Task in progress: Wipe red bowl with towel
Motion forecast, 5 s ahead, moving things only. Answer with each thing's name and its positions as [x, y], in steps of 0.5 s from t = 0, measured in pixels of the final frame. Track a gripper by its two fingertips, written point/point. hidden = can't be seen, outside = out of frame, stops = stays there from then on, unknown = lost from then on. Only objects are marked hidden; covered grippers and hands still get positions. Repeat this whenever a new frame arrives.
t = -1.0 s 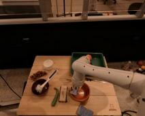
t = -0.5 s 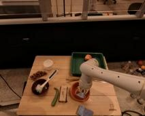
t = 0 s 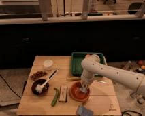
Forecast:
small blue towel: [83, 90] [82, 92] [81, 94] [80, 94] [79, 91] [79, 88] [78, 90] stops
robot's right gripper: [85, 89]/[84, 89] [79, 87]/[78, 87] [78, 94]/[77, 93] [85, 95]/[85, 95] [86, 90]/[86, 89] [80, 88]/[79, 88] [80, 89]/[79, 89] stops

